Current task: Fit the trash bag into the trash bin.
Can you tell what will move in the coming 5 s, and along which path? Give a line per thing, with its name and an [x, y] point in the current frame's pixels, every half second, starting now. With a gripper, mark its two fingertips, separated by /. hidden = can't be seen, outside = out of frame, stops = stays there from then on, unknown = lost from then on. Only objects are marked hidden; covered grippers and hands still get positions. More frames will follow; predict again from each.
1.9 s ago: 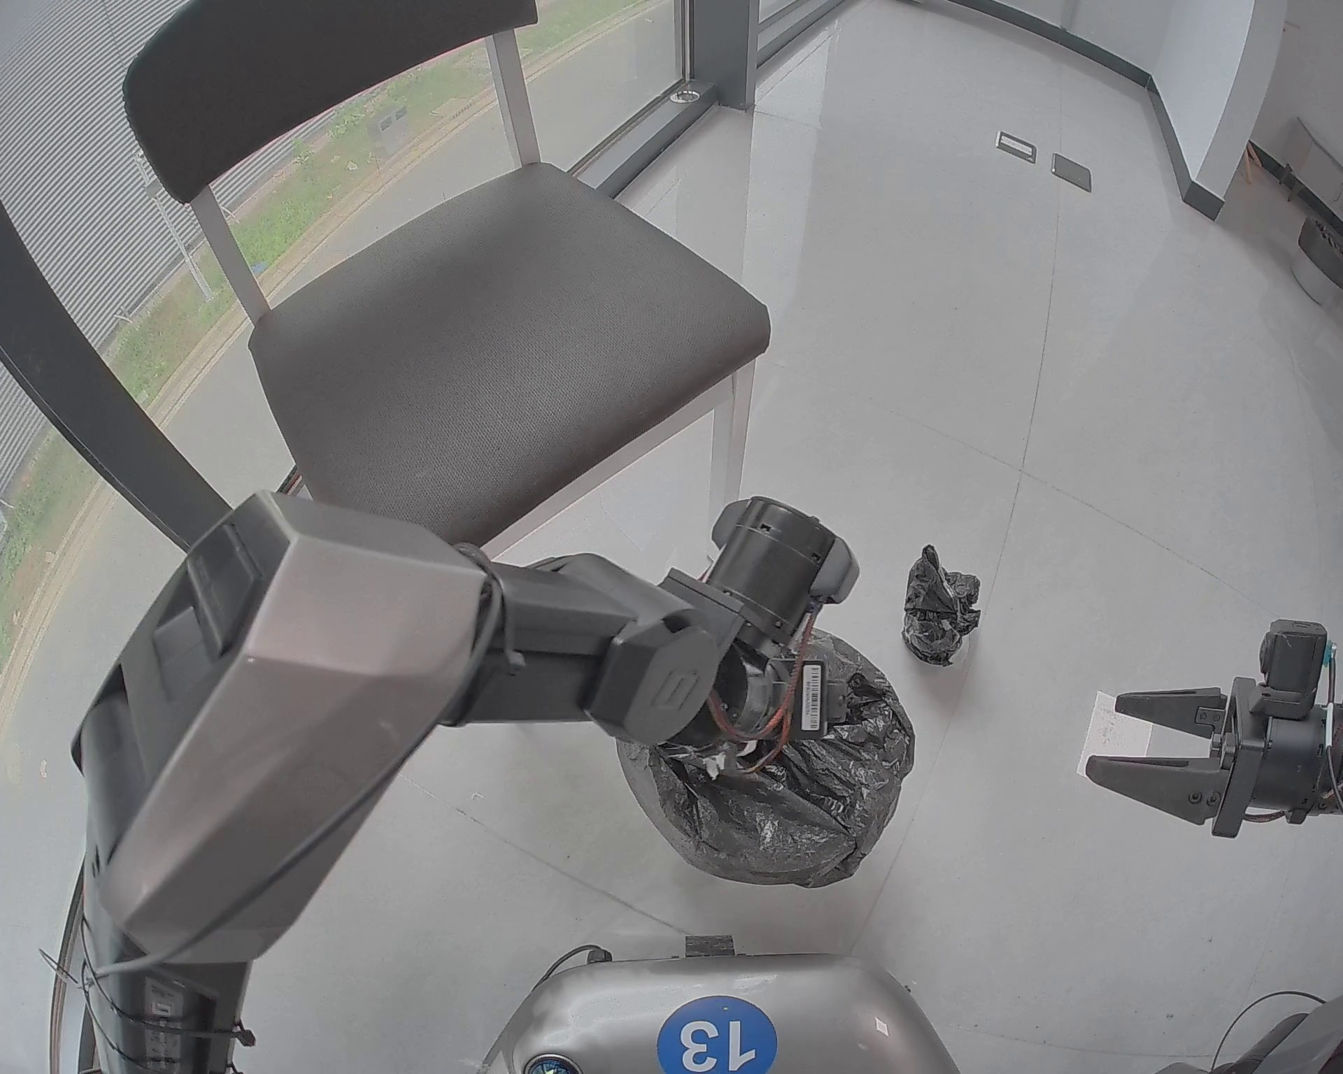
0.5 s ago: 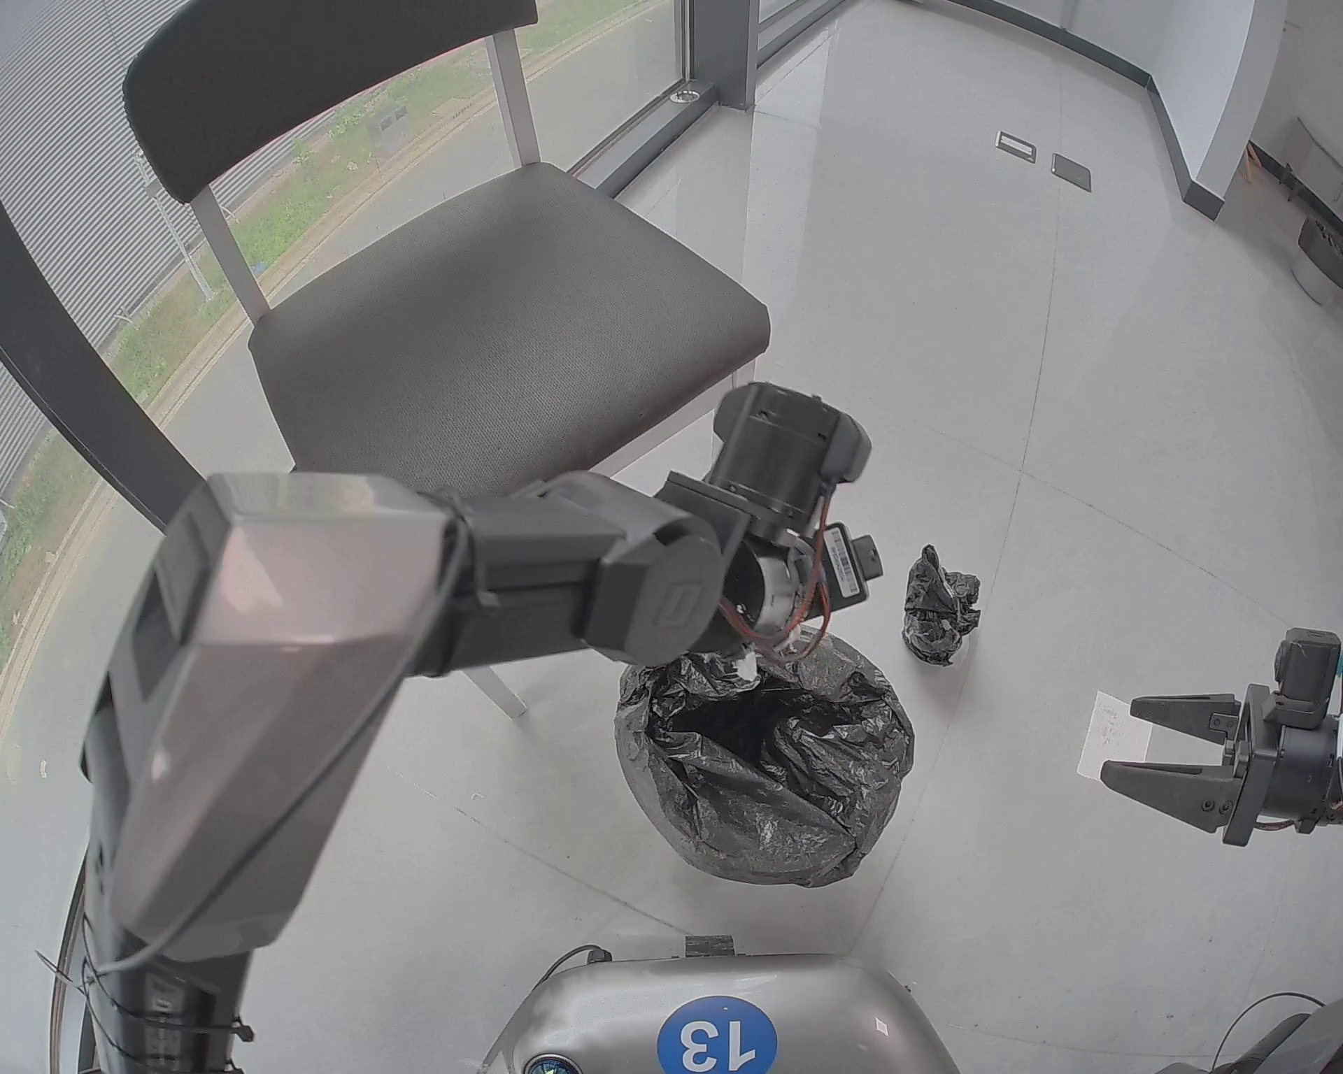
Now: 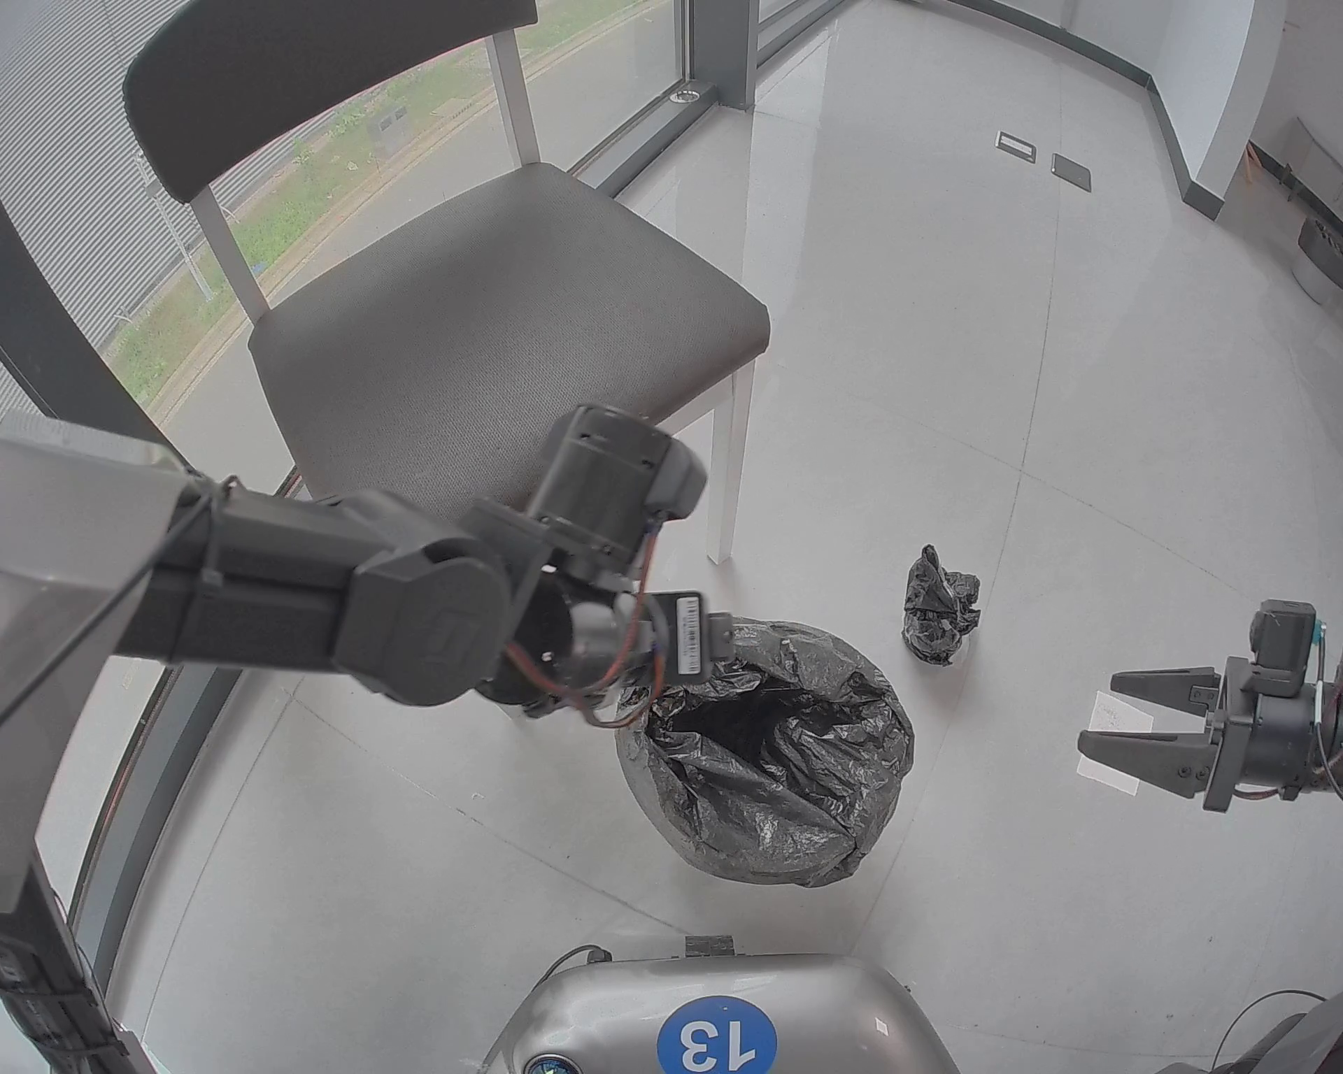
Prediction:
robot's left gripper: [597, 640]/[730, 637] [430, 591]/[558, 594] [397, 570]/[522, 568] [386, 574]/[510, 570] [378, 581]/[500, 577] [378, 582]/[500, 578] [375, 582]/[497, 578] [367, 589]/[490, 585] [364, 584]/[487, 579] stops
robot's right gripper: [1086, 744]/[1115, 690] [985, 606]/[1028, 584] [866, 576]/[868, 575] [750, 637]/[752, 636] [721, 715]/[723, 714] [763, 709]/[766, 709] [843, 651]/[845, 651] [821, 614]/[823, 614] [791, 636]/[793, 635] [774, 692]/[776, 691] [782, 688]/[784, 687]

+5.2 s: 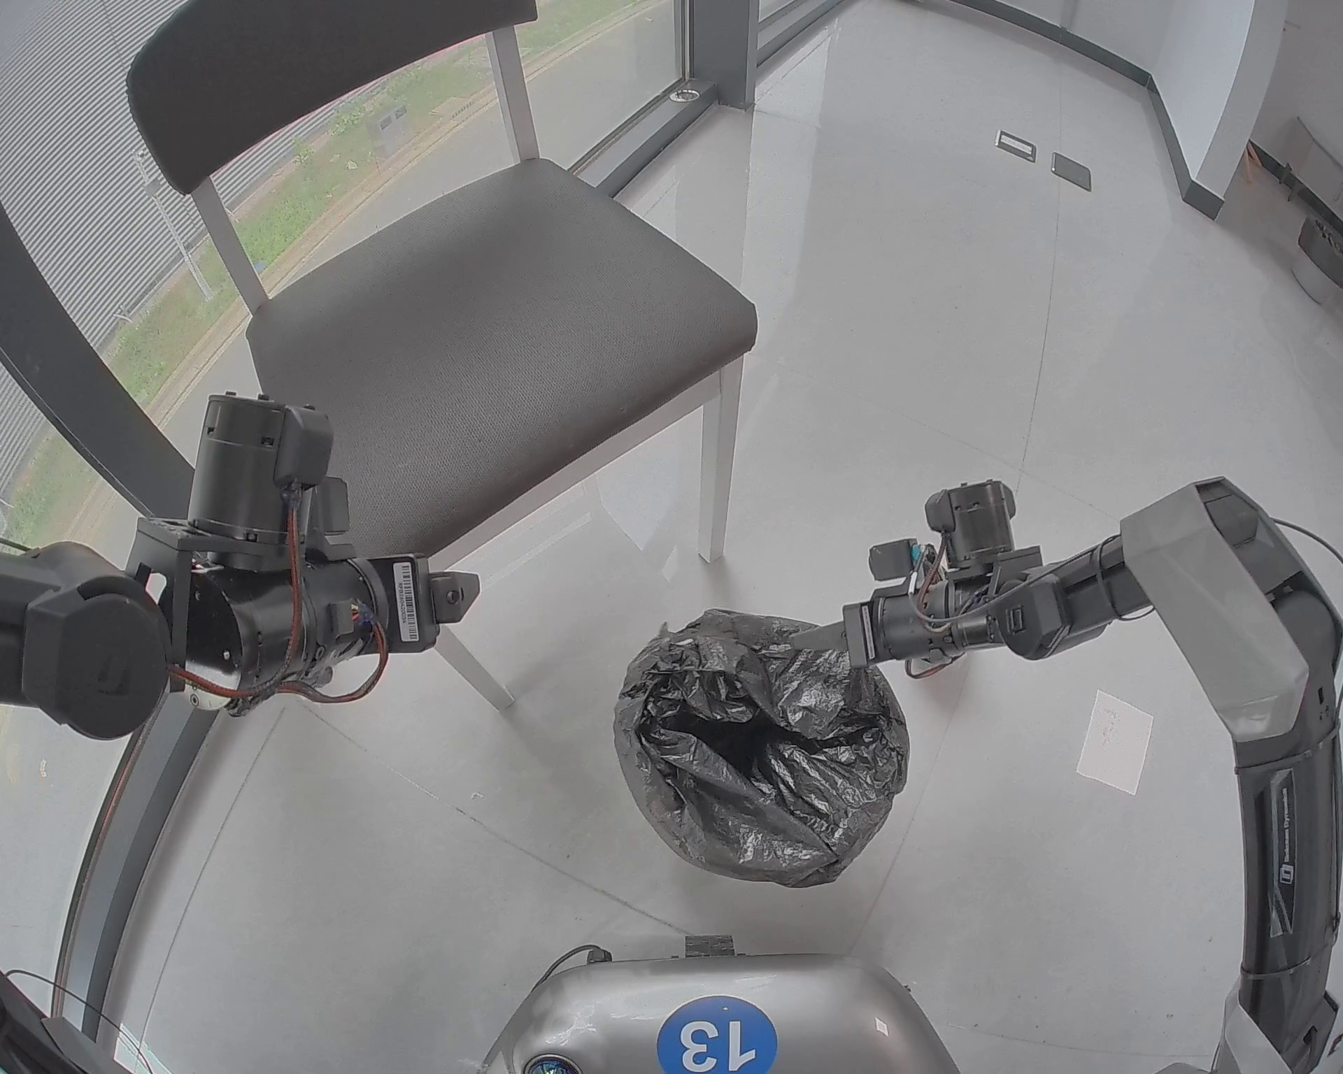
robot's left gripper: [352, 591]/[475, 585] [369, 667]/[494, 677] [563, 835]/[696, 886] [693, 730]/[817, 766] [735, 691]/[852, 725] [714, 657]/[817, 711] [703, 605]/[793, 673] [681, 607]/[745, 702] [663, 613]/[719, 707] [677, 618]/[731, 708] [688, 650]/[690, 654]
robot's right gripper: [793, 645]/[795, 644] [808, 615]/[810, 615] [876, 657]/[878, 656] [990, 667]/[992, 665] [1017, 669]/[1019, 666] [1021, 672]/[1023, 669] [1031, 683]/[1032, 680] stops

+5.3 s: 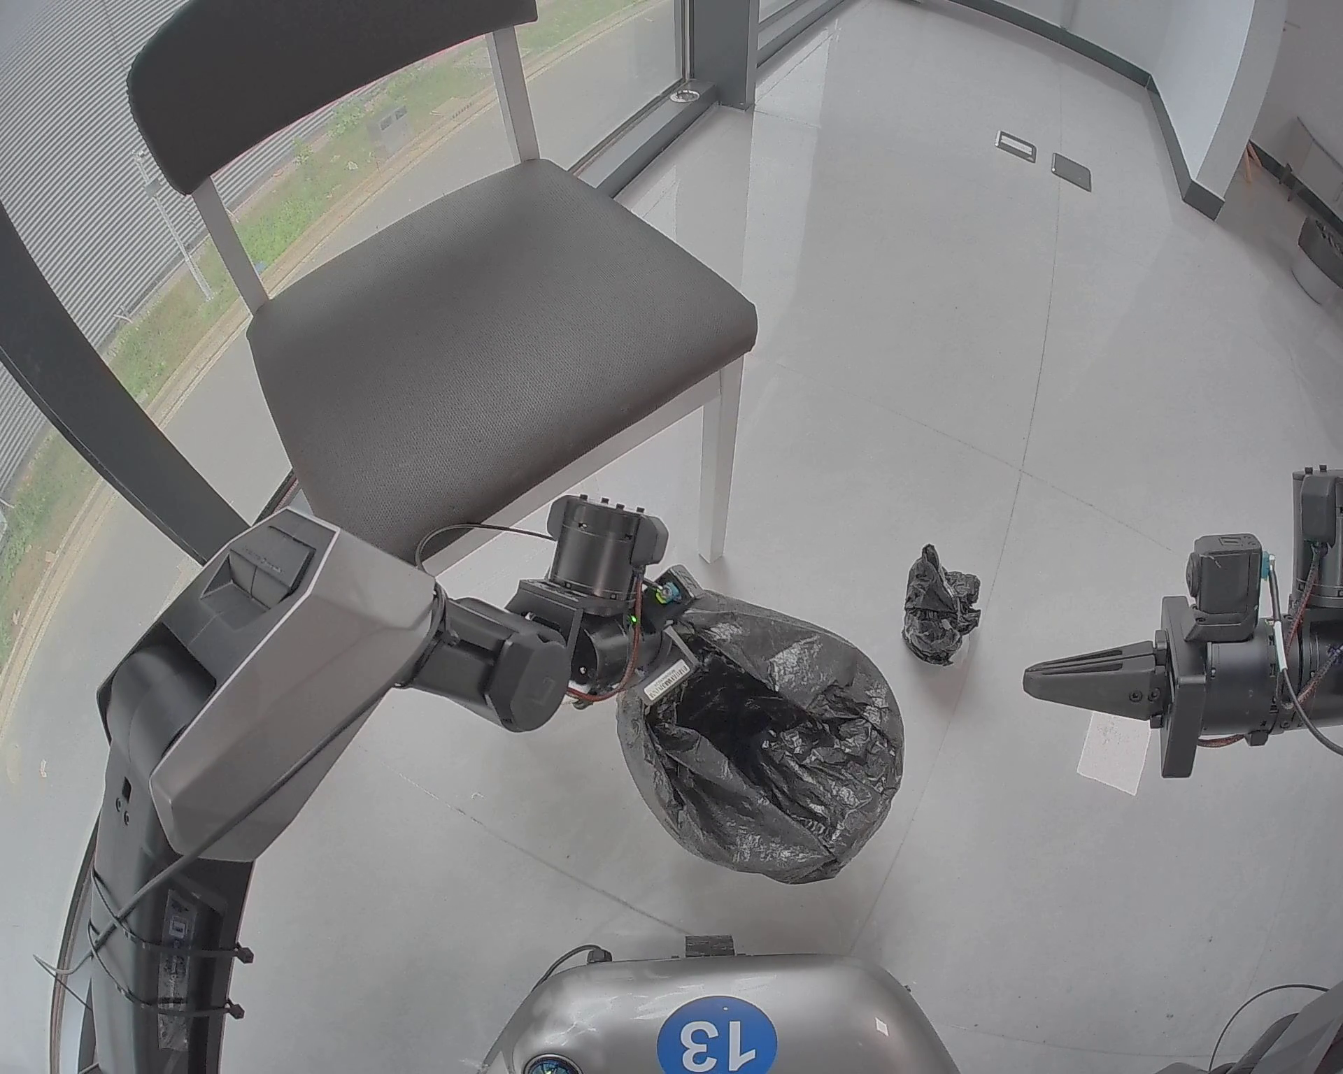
robot's left gripper: [673, 615]/[676, 619] [660, 590]/[663, 594] [613, 534]/[690, 605] [583, 594]/[663, 663] [631, 609]/[718, 679] [654, 640]/[736, 711] [689, 666]/[692, 669] [664, 586]/[669, 588] [656, 596]/[672, 607] [603, 597]/[701, 647] [544, 607]/[664, 639]
robot's right gripper: [1029, 687]/[1030, 683] [1027, 688]/[1028, 684] [1026, 692]/[1027, 688] [1026, 700]/[1027, 697] [1025, 698]/[1026, 695] [1024, 700]/[1025, 696] [1027, 699]/[1028, 696] [1030, 704]/[1031, 701] [1031, 705]/[1032, 702] [1043, 724]/[1044, 720] [1132, 716]/[1134, 714]

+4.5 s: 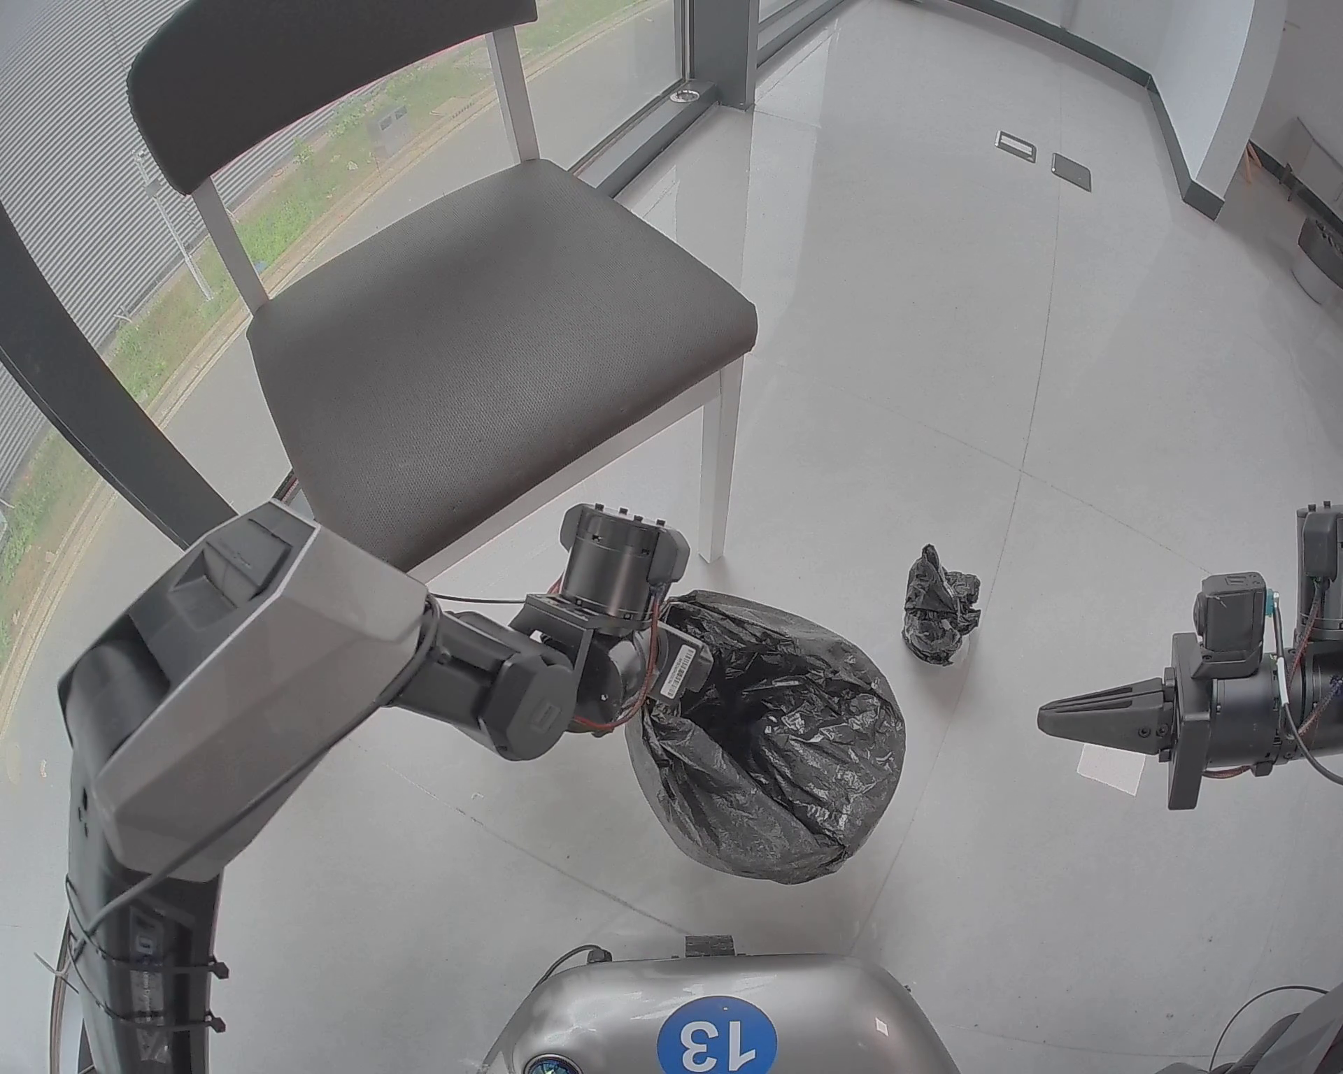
robot's left gripper: [603, 597]/[701, 647] [544, 607]/[664, 639] [481, 588]/[610, 607] [445, 576]/[575, 589] [467, 555]/[596, 559] [475, 569]/[605, 575] [482, 567]/[611, 572] [484, 572]/[610, 576] [479, 560]/[604, 562] [469, 557]/[593, 557] [468, 557]/[592, 556]
robot's right gripper: [1043, 724]/[1044, 720] [1132, 716]/[1134, 714] [1131, 700]/[1173, 677] [1123, 662]/[1166, 647] [1082, 642]/[1126, 627] [1064, 605]/[1108, 589] [995, 540]/[1040, 522] [928, 563]/[973, 544] [919, 630]/[963, 609] [957, 646]/[959, 645] [975, 573]/[977, 571]

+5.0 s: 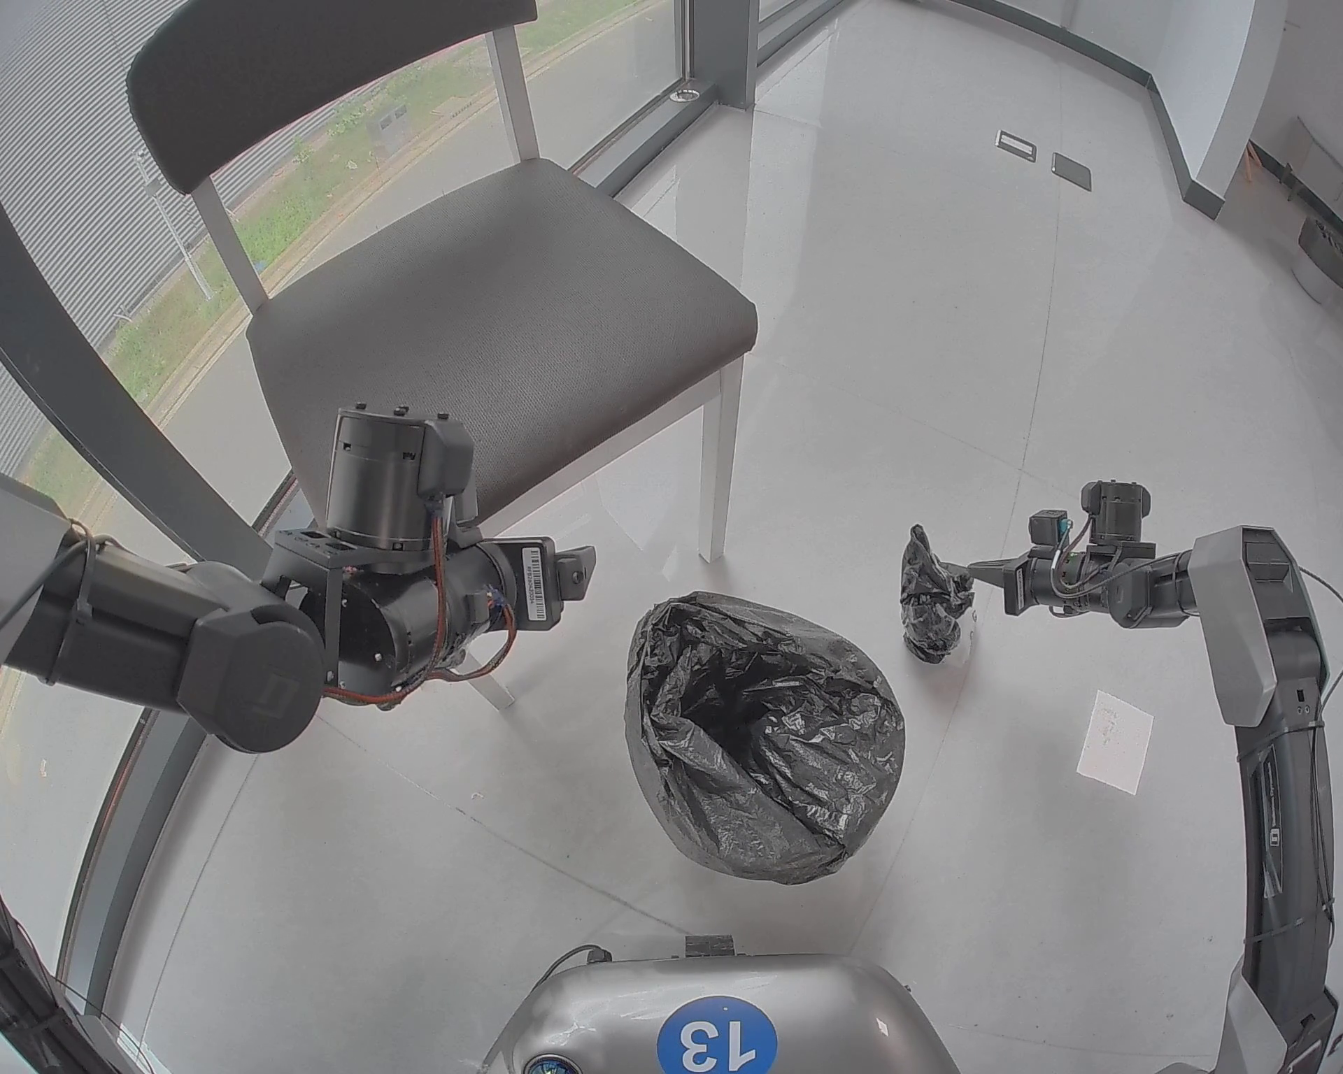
small crumpled black and white bag: [934, 598] [938, 604] [941, 609] [942, 613] [942, 615] [942, 615] [940, 615] [942, 617] [950, 589] [958, 561] [884, 522]
robot's left gripper: [468, 557]/[592, 556] [470, 555]/[594, 554] [479, 539]/[602, 538] [482, 537]/[604, 534] [479, 532]/[601, 527] [477, 530]/[599, 524] [479, 530]/[600, 525] [486, 531]/[606, 526] [476, 538]/[595, 532] [481, 541]/[602, 536] [415, 572]/[533, 572]
robot's right gripper: [975, 573]/[977, 571] [954, 580]/[998, 557] [939, 674]/[981, 657] [958, 654]/[999, 630] [969, 542]/[1014, 505] [940, 557]/[985, 519] [920, 621]/[963, 587] [942, 634]/[974, 609] [958, 609]/[960, 608] [981, 570]/[983, 568] [943, 494]/[945, 491]

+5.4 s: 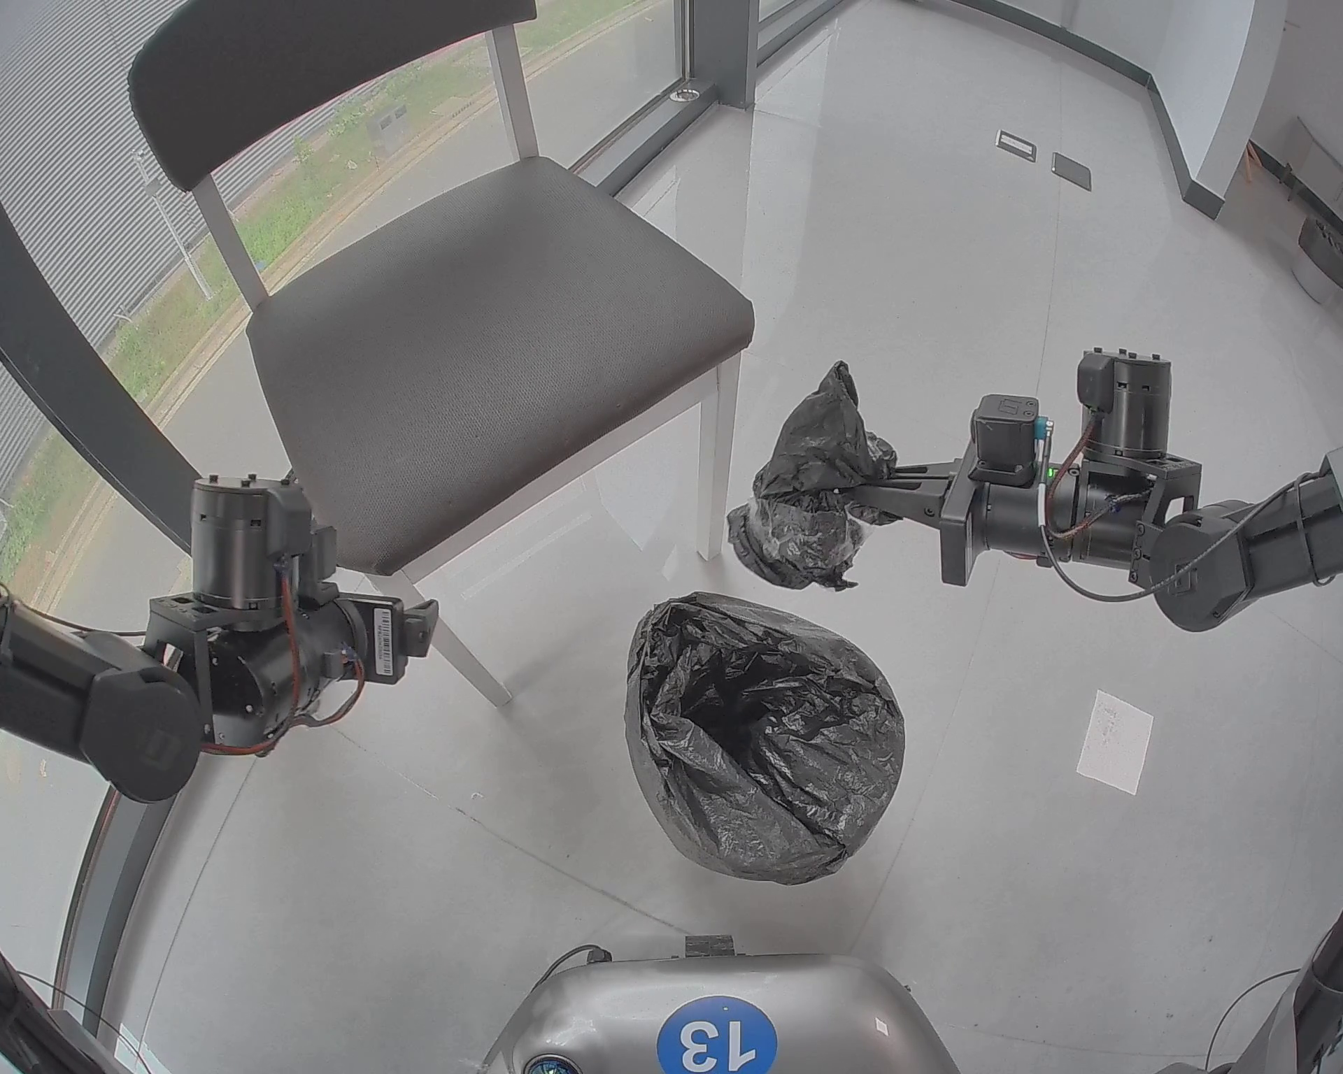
small crumpled black and white bag: [810, 489] [809, 579] [809, 670] [805, 745] [789, 759] [772, 773] [768, 768] [770, 761] [767, 765] [763, 771] [760, 776]
gray chair with white legs: [464, 327] [464, 327] [464, 327] [464, 327] [464, 327] [464, 327] [464, 327] [464, 327] [468, 342] [475, 368] [481, 388]
robot's left gripper: [319, 594]/[433, 608] [288, 580]/[402, 590] [286, 577]/[400, 586] [285, 572]/[401, 580] [289, 563]/[406, 571] [289, 557]/[406, 564] [295, 554]/[411, 561] [298, 563]/[415, 574] [243, 584]/[358, 608] [25, 575]/[134, 583] outside
robot's right gripper: [850, 493]/[853, 489] [792, 588]/[794, 583] [777, 704]/[779, 699] [844, 748]/[845, 742] [867, 735]/[869, 730] [840, 748]/[871, 682] [833, 757]/[875, 666] [837, 766]/[880, 678] [928, 692]/[982, 625] [1143, 603]/[1204, 562] [1269, 750]/[1324, 696]

